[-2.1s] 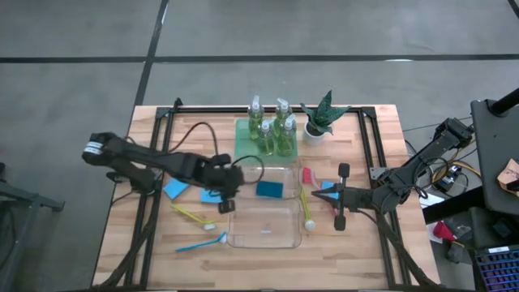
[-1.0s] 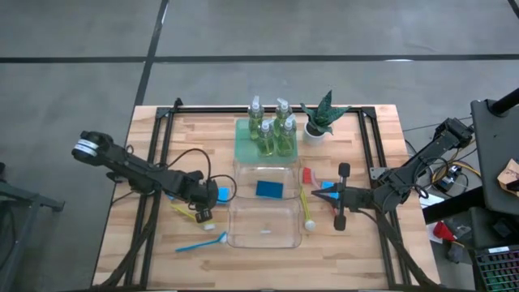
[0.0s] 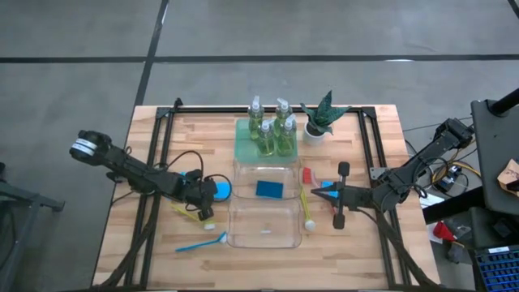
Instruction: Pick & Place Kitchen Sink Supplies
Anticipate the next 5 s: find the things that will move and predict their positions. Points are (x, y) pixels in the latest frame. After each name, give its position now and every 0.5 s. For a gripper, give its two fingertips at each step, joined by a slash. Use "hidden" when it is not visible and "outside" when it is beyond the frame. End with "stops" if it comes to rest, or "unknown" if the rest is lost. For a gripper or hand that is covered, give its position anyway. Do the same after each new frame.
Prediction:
blue sponge: (217, 191) (214, 186) (206, 170) (241, 161) (271, 179) (274, 184) (271, 187) (271, 187) stops
robot's left gripper: (212, 197)/(212, 197) (209, 192)/(209, 192) (202, 177)/(202, 177) (234, 169)/(234, 169) (262, 182)/(262, 182) (267, 187)/(267, 187) (265, 190)/(265, 190) (265, 188)/(265, 190) (260, 182)/(261, 189) (216, 171)/(219, 177) (182, 183)/(186, 187)

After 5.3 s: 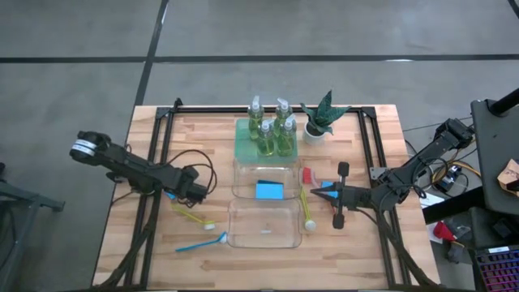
blue sponge: (176, 187) (182, 190) (183, 191) hidden hidden (209, 170) (248, 169) (263, 179) (272, 186) stops
robot's left gripper: (181, 185)/(185, 189) (189, 186)/(193, 190) (193, 183)/(197, 187) (195, 185)/(198, 189) (200, 186)/(200, 186) (214, 173)/(214, 173) (258, 176)/(258, 176) (275, 185)/(275, 185) (276, 186)/(277, 186) (276, 186)/(277, 191) (278, 180)/(279, 188)

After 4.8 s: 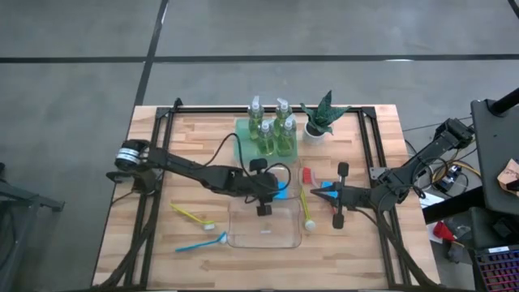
robot's left gripper: (277, 182)/(278, 191) (274, 191)/(274, 191) (247, 186)/(247, 186) (224, 201)/(224, 201) (202, 207)/(202, 207) (200, 209)/(201, 214) (193, 212)/(194, 219) (193, 218)/(193, 225) (193, 217)/(192, 223) (199, 218)/(199, 223) (203, 218)/(202, 221)

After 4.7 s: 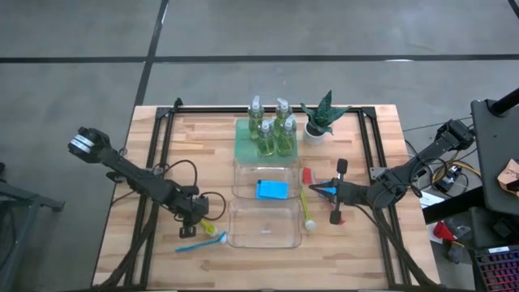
yellow dish brush: (199, 220) (200, 220) (199, 220) (199, 220) (202, 217) (203, 215) (195, 206) (230, 197) (260, 217) (267, 217) (261, 230)
robot's left gripper: (200, 218)/(199, 222) (204, 218)/(203, 222) (205, 215)/(205, 219) (204, 213)/(203, 223) (204, 214)/(203, 224) (205, 216)/(205, 218) (192, 207)/(192, 208) (231, 194)/(231, 195) (256, 217)/(256, 218) stops

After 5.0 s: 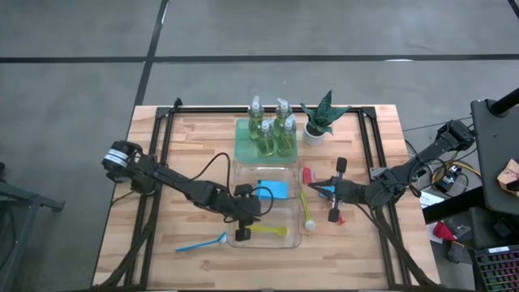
blue dish brush: (203, 243) (203, 243) (203, 243) (203, 243) (203, 243) (203, 243) (201, 243) (192, 241) (214, 223) (246, 220) (265, 218)
robot's left gripper: (259, 216)/(259, 219) (242, 209)/(242, 212) (221, 218)/(221, 222) (212, 238)/(212, 241) (209, 240)/(212, 247) (204, 239)/(209, 251) (203, 245)/(203, 246) (196, 244)/(196, 245) (221, 214)/(221, 215) (256, 210)/(256, 212) (268, 217)/(268, 219)

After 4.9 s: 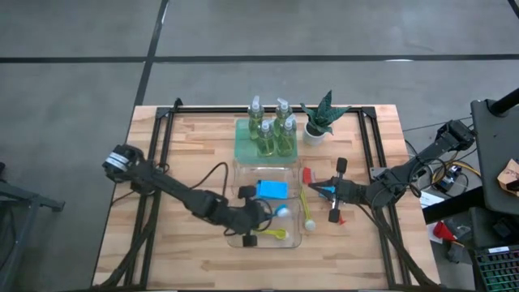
robot's left gripper: (268, 215)/(268, 217) (265, 218)/(265, 220) (263, 215)/(263, 217) (266, 214)/(266, 216) (265, 210)/(265, 215) (258, 208)/(258, 212) (231, 196)/(231, 197) (211, 193)/(211, 193) (204, 196)/(204, 196) stops

